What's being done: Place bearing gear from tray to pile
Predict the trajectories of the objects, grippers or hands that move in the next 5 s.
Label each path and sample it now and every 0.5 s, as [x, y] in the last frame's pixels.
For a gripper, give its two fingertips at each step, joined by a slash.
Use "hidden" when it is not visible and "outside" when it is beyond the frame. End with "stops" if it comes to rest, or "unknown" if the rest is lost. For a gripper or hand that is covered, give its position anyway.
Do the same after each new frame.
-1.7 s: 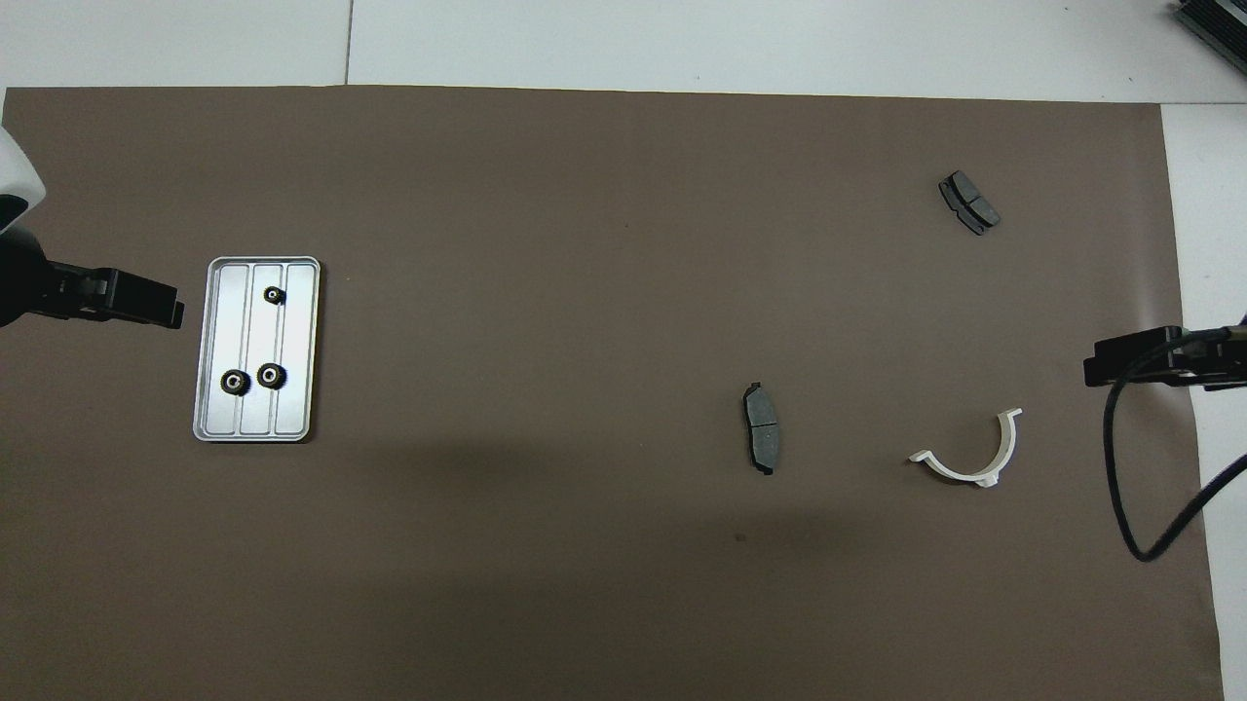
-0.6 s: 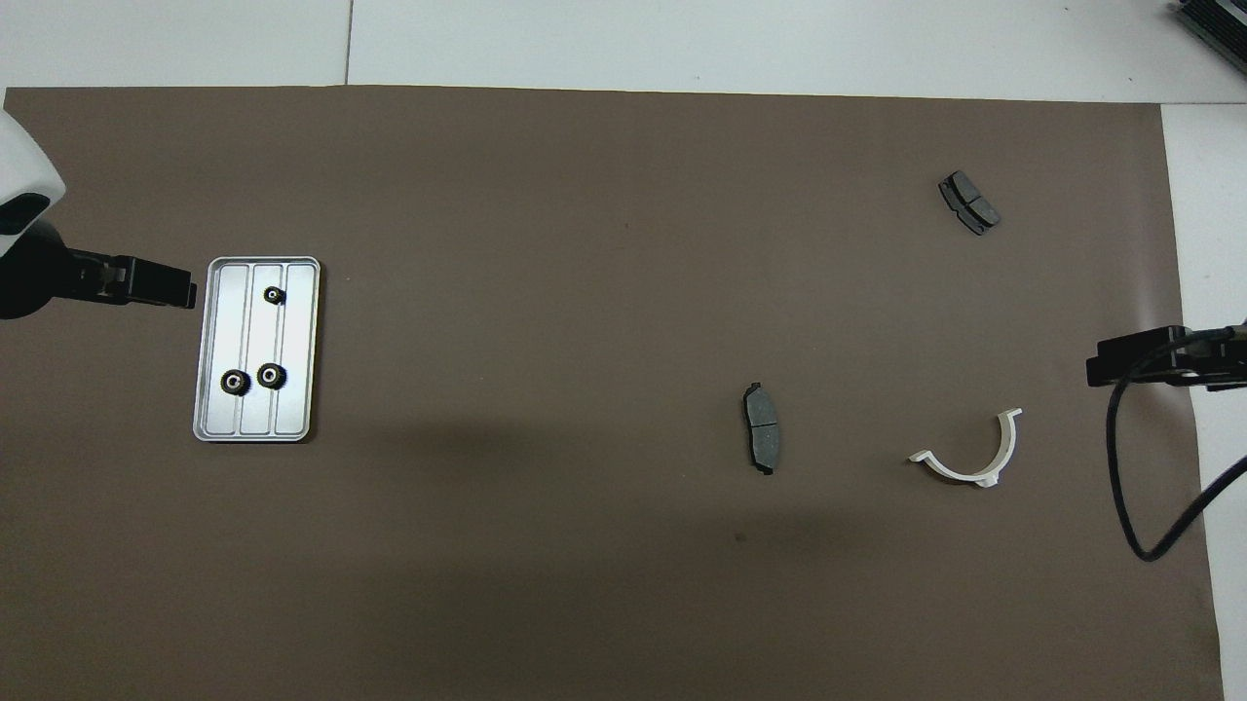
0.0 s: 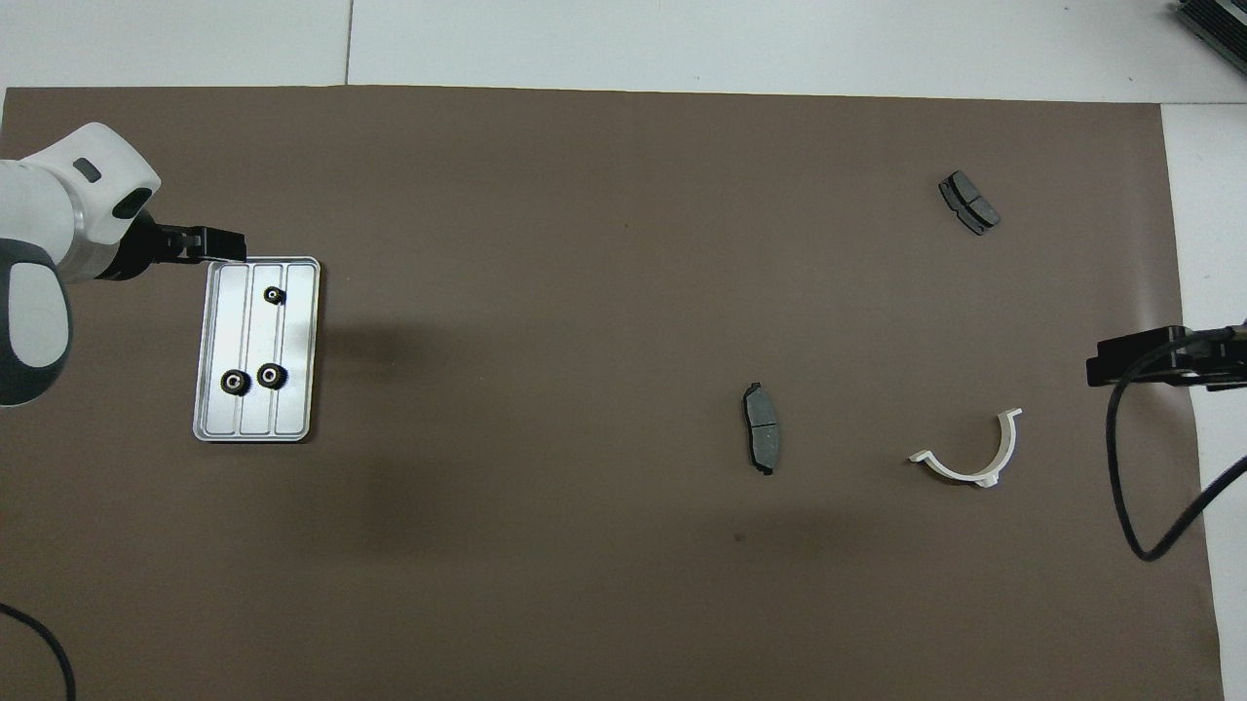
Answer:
small black bearing gear: [275, 296] [275, 296] [275, 296] [275, 296] [280, 286] [355, 262] hidden hidden [610, 333] stops
robot's left gripper: [235, 250]/[154, 251] [285, 256]/[217, 258] [289, 279]/[258, 280] [282, 285]/[264, 285] [279, 278]/[263, 279] [362, 247]/[344, 249] [584, 293]/[567, 296] [621, 317]/[605, 320] [615, 304]/[557, 316] [422, 259]/[354, 294] [292, 281]/[232, 326]
robot's right gripper: [1209, 377]/[1097, 372] [1207, 377]/[1094, 373] [1218, 379]/[1104, 375] [1234, 380]/[1119, 374] [1220, 382]/[1105, 376] [1215, 390]/[1101, 382] [1174, 368]/[1067, 361] [1092, 338]/[995, 326] [983, 301]/[895, 290] [824, 254]/[745, 243] [685, 277]/[611, 272]

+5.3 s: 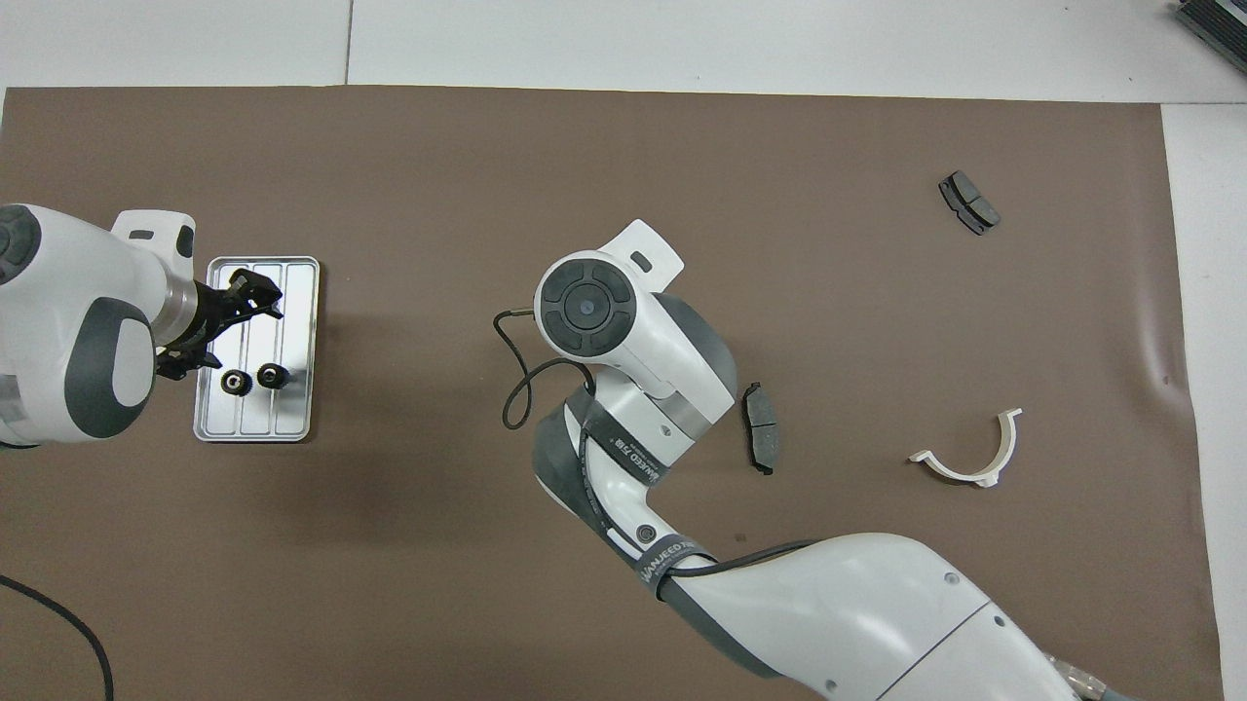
black bearing gear: [271, 376] [271, 376] [271, 376] [272, 359] [277, 312] [280, 281] [285, 275] [294, 269] hidden hidden hidden
robot's left gripper: [272, 311]/[216, 357] [287, 350]/[249, 385] [290, 358]/[255, 392] [282, 364]/[263, 382] [278, 325]/[257, 342] [284, 271]/[259, 285] [286, 271]/[261, 285] [294, 266]/[269, 278] [418, 259]/[391, 266] [613, 291]/[587, 295] [653, 307]/[629, 310]
robot's right gripper: [639, 307]/[569, 307] [645, 323]/[593, 324] [643, 325]/[599, 325] [641, 333]/[600, 333] [635, 331]/[597, 331] [629, 332]/[603, 332] [624, 332]/[608, 332] [628, 327]/[612, 328] [766, 251]/[748, 251] [900, 237]/[882, 237] [965, 253]/[947, 252]

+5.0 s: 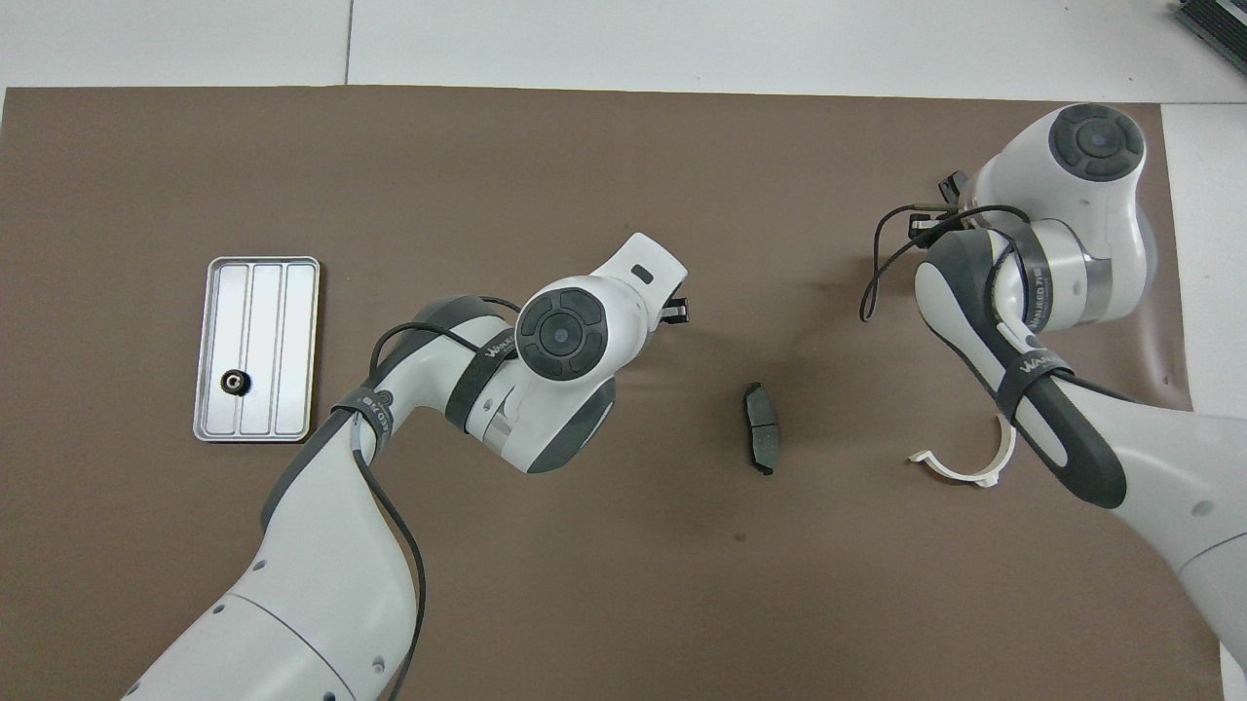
black bearing gear: [236, 382] [236, 382] [236, 382] hidden [236, 382] [236, 382] [236, 382] [236, 382] [235, 378] [288, 353] [419, 307]
robot's left gripper: [654, 307]/[629, 310] [651, 317]/[623, 320] [652, 300]/[586, 314] [433, 242]/[361, 280] [279, 271]/[210, 310] [238, 335]/[174, 374] [244, 362]/[213, 382] [244, 368]/[214, 389] [243, 373]/[222, 388] [257, 318]/[233, 331] [427, 281]/[402, 292]
robot's right gripper: [963, 253]/[945, 251] [978, 261]/[954, 259] [964, 255]/[908, 250] [801, 224]/[746, 215] [672, 270]/[617, 265] [655, 314]/[604, 312] [648, 314]/[616, 313] [648, 314]/[624, 313] [810, 238]/[784, 238] [921, 208]/[894, 207] [912, 185]/[888, 184]

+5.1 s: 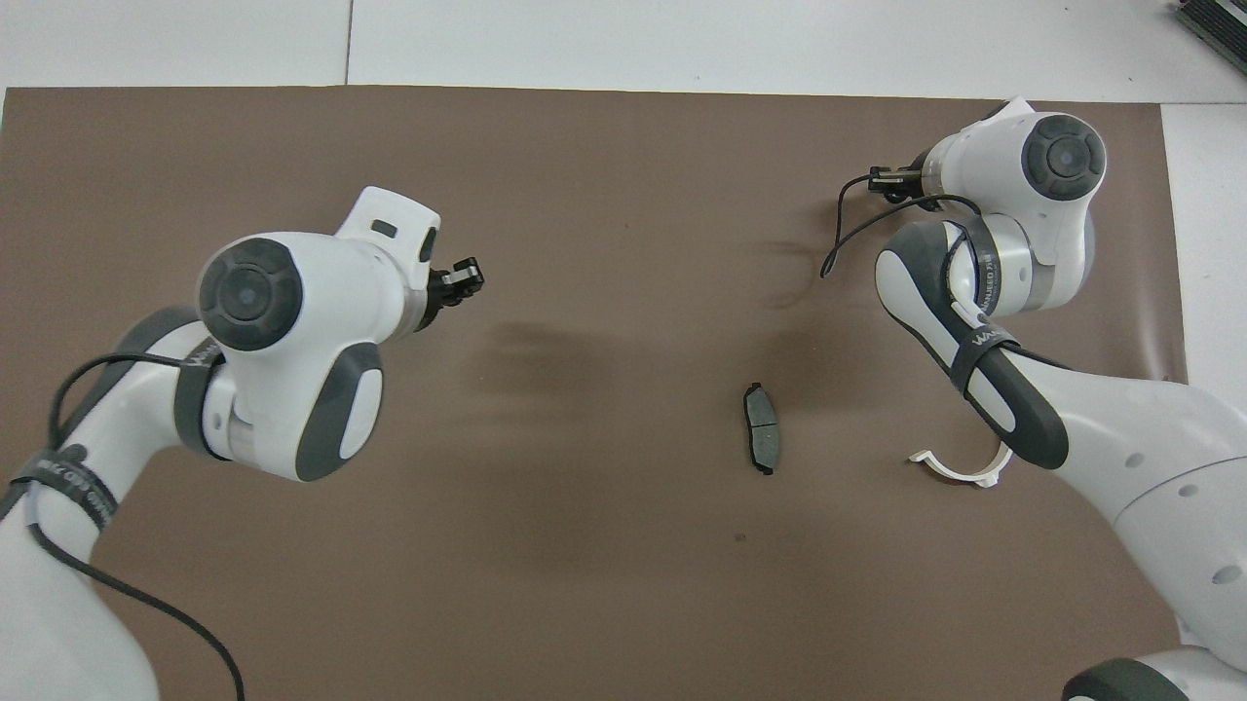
black bearing gear: [452, 296] hidden hidden [633, 327] [633, 327] hidden hidden hidden hidden hidden hidden
robot's left gripper: [493, 289]/[468, 299] [647, 302]/[624, 311] [649, 315]/[625, 324] [638, 292]/[577, 318] [462, 232]/[390, 259] [310, 258]/[233, 256] [236, 283]/[148, 272] [185, 310]/[87, 301] [176, 339]/[74, 329] [153, 323]/[46, 313] [151, 332]/[42, 320]
robot's right gripper: [907, 186]/[879, 184] [882, 186]/[834, 184] [819, 203]/[771, 196] [789, 209]/[743, 198] [685, 256]/[637, 252] [647, 318]/[599, 318] [653, 336]/[616, 336] [647, 335]/[624, 336] [689, 304]/[666, 304] [827, 279]/[803, 278] [923, 302]/[899, 299]

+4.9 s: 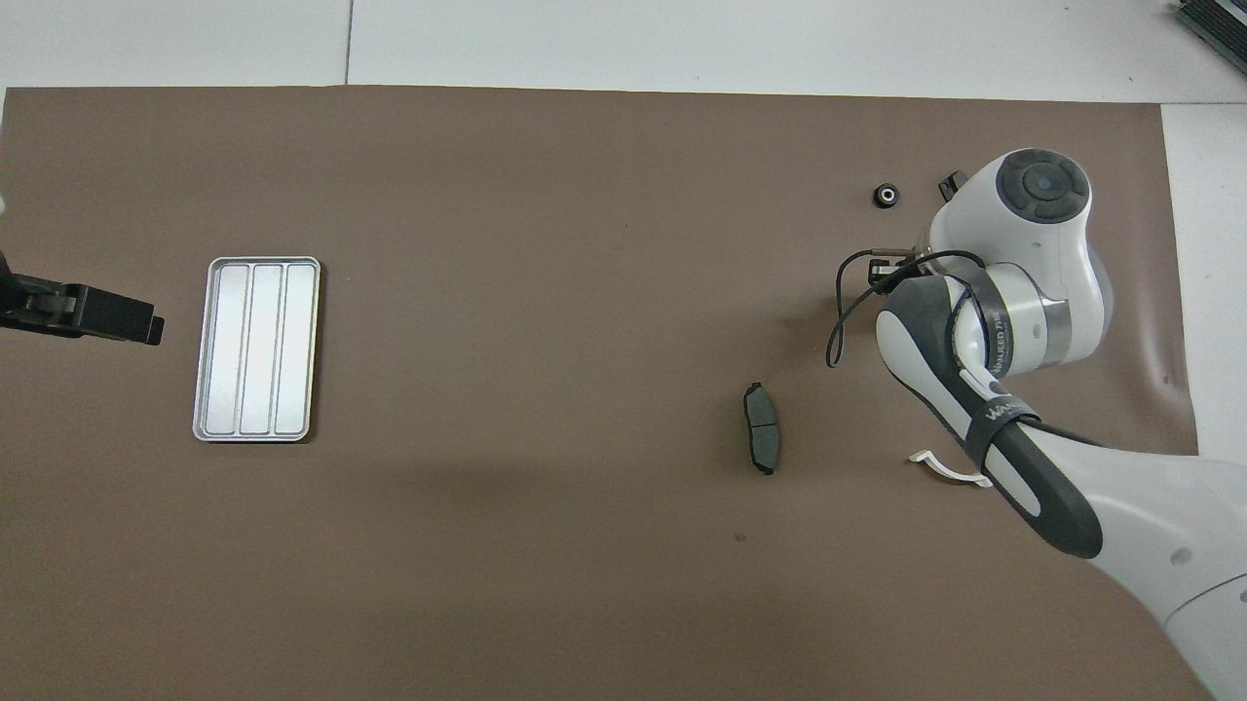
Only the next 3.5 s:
robot's right gripper: [917, 297]/[893, 295] [932, 318]/[891, 311] [979, 316]/[911, 302] [1058, 329]/[973, 310] [1081, 320]/[977, 302] [1064, 318]/[966, 294] [1104, 309]/[1003, 299] [1110, 340]/[1008, 332]

